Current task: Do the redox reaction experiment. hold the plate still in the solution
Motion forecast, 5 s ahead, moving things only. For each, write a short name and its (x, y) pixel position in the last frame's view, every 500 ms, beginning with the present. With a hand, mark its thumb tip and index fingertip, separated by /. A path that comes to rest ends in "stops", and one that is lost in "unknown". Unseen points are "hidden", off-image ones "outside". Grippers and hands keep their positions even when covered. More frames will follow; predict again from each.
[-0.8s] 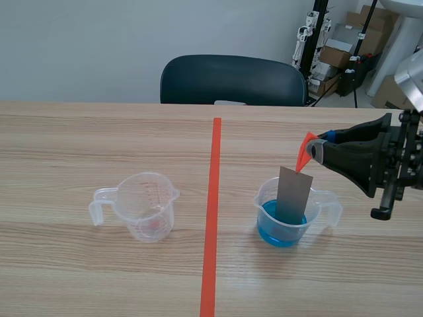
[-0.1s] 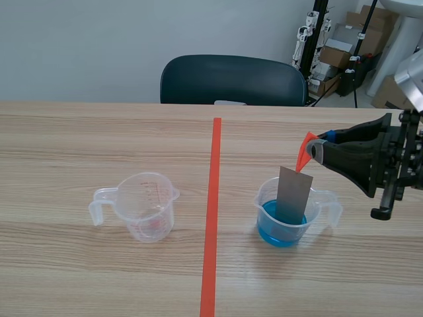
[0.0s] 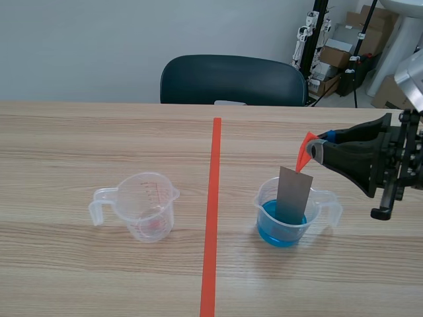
human hand: outside outside (421, 28)/(417, 34) (362, 27)/(356, 34) (303, 26)/(298, 34) (255, 28)/(250, 38) (230, 34)/(222, 45) (215, 37)/(206, 48) (232, 38)/(223, 49) outside outside

